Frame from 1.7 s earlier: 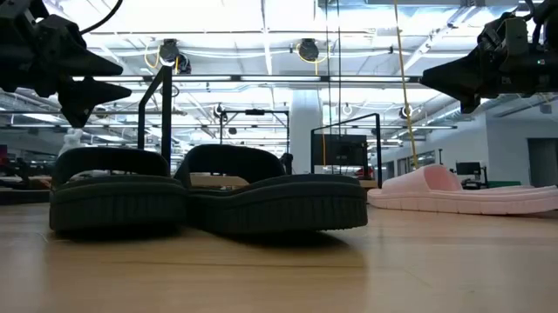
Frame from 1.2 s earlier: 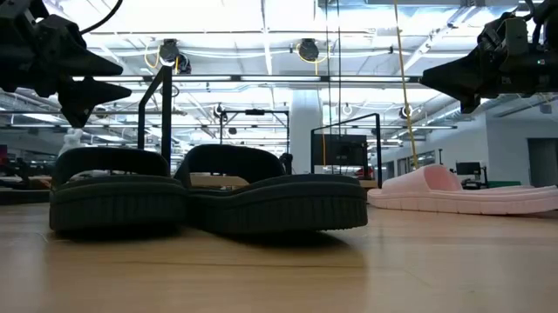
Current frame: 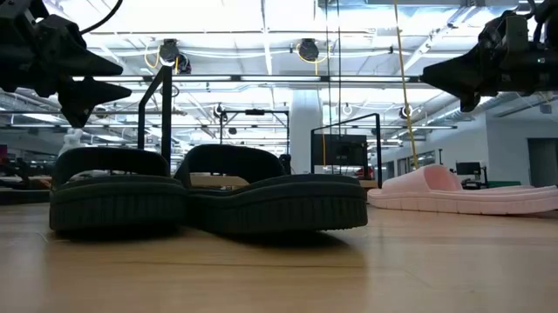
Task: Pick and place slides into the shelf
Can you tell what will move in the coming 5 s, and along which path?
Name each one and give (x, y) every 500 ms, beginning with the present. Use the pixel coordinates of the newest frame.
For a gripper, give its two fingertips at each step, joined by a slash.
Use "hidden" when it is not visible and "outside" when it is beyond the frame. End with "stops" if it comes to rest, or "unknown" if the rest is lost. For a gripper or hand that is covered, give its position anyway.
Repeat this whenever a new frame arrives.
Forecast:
robot's left gripper: (129, 92)/(122, 74) (129, 92)/(122, 74) (130, 93)/(125, 72) (130, 17)/outside outside outside outside outside outside (71, 26)/(91, 8) (74, 89)/(96, 90)
robot's right gripper: (423, 72)/(421, 78) (435, 16)/(431, 27) outside outside outside outside outside outside outside outside outside

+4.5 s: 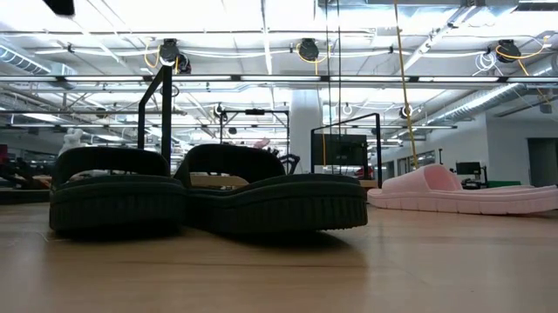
robot's left gripper: (71, 26)/(91, 8) (74, 89)/(96, 90) (67, 91)/(90, 95) (78, 94)/(102, 100) (41, 40)/(66, 38) (33, 62)/(59, 55) (61, 124)/(81, 109) (100, 131)/(109, 111) (98, 162)/(106, 146) (102, 162)/(107, 145) (109, 176)/(116, 156)
robot's right gripper: outside outside outside outside (354, 12)/(353, 11) outside outside outside stops

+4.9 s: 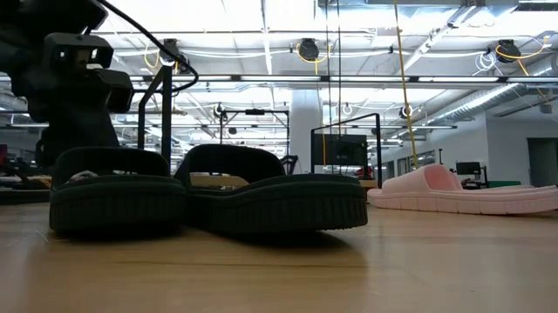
black slide sandal: (118, 190) (118, 190) (118, 190) (118, 190) (118, 190) (121, 187) (123, 184) (145, 14) (209, 7) (255, 7) (231, 36)
robot's left gripper: (110, 175)/(117, 155) (100, 182)/(107, 164) (98, 178)/(103, 158) (100, 176)/(105, 156) (99, 186)/(106, 162) (97, 178)/(99, 167) (98, 134)/(98, 134) outside outside outside (212, 25)/(212, 25)

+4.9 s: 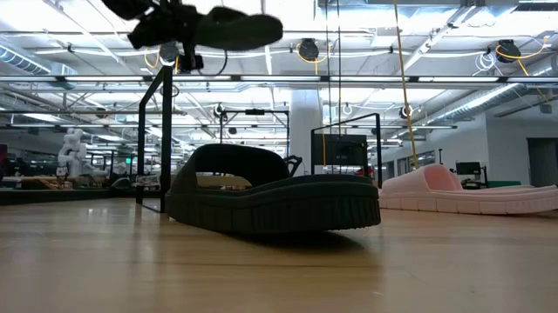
black slide sandal: (234, 30) (219, 61) (205, 93) (198, 109) (196, 116) (194, 123) (199, 117) (205, 116) (209, 128) (203, 137) (194, 145)
robot's left gripper: (212, 15)/(212, 15) (194, 50)/(194, 50) (188, 68)/(188, 68) (180, 87)/(180, 87) (186, 89)/(186, 89) (185, 91)/(185, 91) (191, 88)/(191, 88) (193, 84)/(193, 84) (203, 101)/(203, 101) (191, 105)/(191, 105) (181, 118)/(181, 118)

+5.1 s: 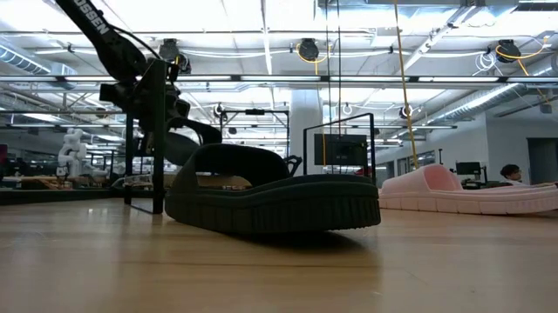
black slide sandal: (193, 147) (187, 152) (180, 156) (176, 158) stops
robot's left gripper: (179, 121)/(179, 121) (175, 129)/(175, 129) (167, 140)/(168, 139) (159, 148)/(161, 145) (158, 149)/(160, 146) (155, 155)/(161, 144) (156, 156)/(164, 141) (167, 148)/(174, 134) (169, 150)/(176, 139) (170, 150)/(178, 139) (173, 124)/(181, 112)

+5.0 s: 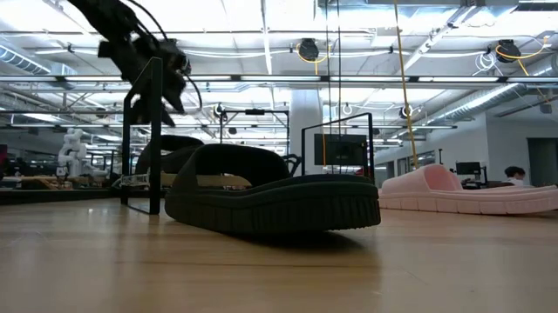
robot's left gripper: (173, 124)/(181, 112) (158, 57)/(165, 41) (150, 23)/(155, 5) (155, 26)/(159, 7) (155, 24)/(158, 5) (156, 25)/(159, 6) (156, 26)/(160, 7) (157, 25)/(160, 7) (159, 22)/(162, 3) stops
robot's right gripper: outside outside outside (339, 12)/(330, 28) (291, 91)/(285, 98) (298, 112)/(290, 123) (303, 107)/(295, 122) (270, 131)/(267, 143) (278, 159)/(275, 166) (272, 175)/(272, 179) (265, 188)/(265, 189)

